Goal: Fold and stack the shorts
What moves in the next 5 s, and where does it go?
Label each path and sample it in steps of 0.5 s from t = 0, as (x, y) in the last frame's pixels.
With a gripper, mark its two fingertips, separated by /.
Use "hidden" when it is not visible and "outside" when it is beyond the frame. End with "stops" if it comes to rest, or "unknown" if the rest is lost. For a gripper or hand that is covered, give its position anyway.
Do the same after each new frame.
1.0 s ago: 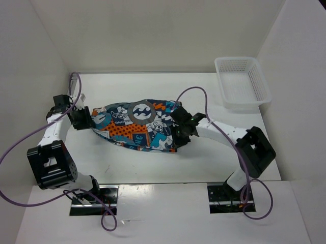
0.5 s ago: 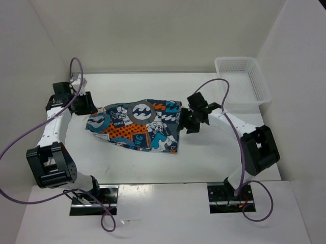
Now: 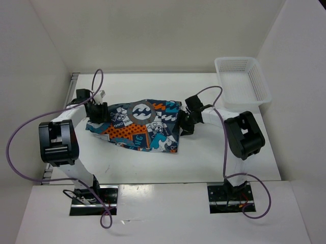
colorful patterned shorts: (139, 125) (147, 124) (167, 126) (175, 128) (177, 128) (179, 129) (164, 124) (147, 110) (145, 108) (145, 108) (146, 118)
robot's left gripper: (104, 122)/(111, 121) (106, 125)/(112, 124) (141, 133)/(147, 136) (128, 122)/(141, 127) (122, 137)/(133, 139) (129, 135)/(137, 137) (126, 127)/(126, 127) (107, 97)/(107, 97) (109, 101)/(109, 101) (111, 101)/(111, 101) (110, 106)/(110, 106)
robot's right gripper: (173, 132)/(180, 135) (171, 133)/(171, 133) (204, 122)/(204, 122) (202, 124)/(215, 130) (204, 105)/(219, 113) (204, 105)/(219, 113) (206, 103)/(221, 111) (203, 112)/(214, 117) (179, 115)/(187, 118) (172, 116)/(177, 118) (176, 130)/(176, 130)

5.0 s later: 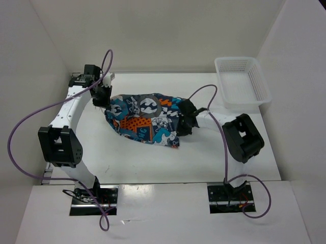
colorful patterned shorts: (146, 118) (142, 123) (144, 121) (151, 123) (156, 126) (157, 126) (159, 125) stops
robot's left gripper: (110, 108)/(110, 108) (106, 106)/(106, 106) (113, 101)/(113, 101) (135, 106)/(135, 106) (154, 115)/(154, 115) (163, 115)/(167, 119) (158, 110)/(166, 117) (146, 125)/(146, 125) (144, 134)/(144, 134) (144, 108)/(152, 113) (120, 96)/(132, 101)
robot's right gripper: (177, 135)/(177, 135) (172, 137)/(183, 139) (178, 129)/(179, 129) (178, 129)/(178, 129) (176, 128)/(176, 128) (175, 126)/(182, 129) (188, 121)/(198, 125) (177, 120)/(179, 120) (165, 132)/(166, 132) (161, 111)/(177, 114) (203, 92)/(219, 100)

